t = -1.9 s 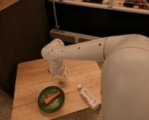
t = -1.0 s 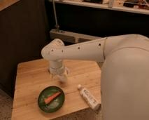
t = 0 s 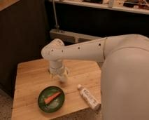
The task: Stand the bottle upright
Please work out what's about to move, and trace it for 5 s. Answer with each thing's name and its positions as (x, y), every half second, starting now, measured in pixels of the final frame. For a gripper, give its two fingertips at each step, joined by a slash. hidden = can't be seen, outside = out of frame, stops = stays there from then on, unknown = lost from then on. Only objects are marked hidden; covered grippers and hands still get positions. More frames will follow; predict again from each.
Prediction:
robot's right gripper: (52, 79)/(66, 77) (53, 79)/(68, 77) (57, 79)/(71, 76) (58, 79)/(72, 76) (66, 77)/(80, 73) (76, 75)/(89, 71) (75, 74)/(87, 70) (76, 77)/(88, 73) (76, 80)/(87, 76) (74, 82)/(86, 78) (73, 85)/(84, 81)

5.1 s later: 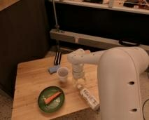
white plastic bottle: (89, 98) (89, 98) (89, 98) (88, 98) (87, 97) (87, 95) (87, 92) (85, 84) (84, 78) (83, 75) (81, 74)
robot's right gripper: (73, 86)/(84, 81) (74, 87)/(85, 83) (75, 88)/(86, 83) (77, 88)/(86, 84) (79, 87)/(84, 85) (79, 85)/(84, 83) (80, 79)/(84, 78) (80, 72)/(84, 70) (79, 66)/(84, 65) (78, 65)/(83, 64) (78, 64)/(83, 63)

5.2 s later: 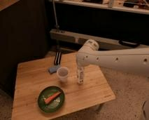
white plastic bottle: (81, 74) (80, 74) (80, 75) (81, 76) (81, 78) (81, 77) (81, 75) (80, 76) stops
robot's right gripper: (78, 65)/(83, 64) (78, 65)/(83, 65) (77, 66)/(84, 65) (73, 67)/(88, 64) (73, 67)/(89, 64) (75, 63)/(90, 62) (75, 62)/(90, 60) stops

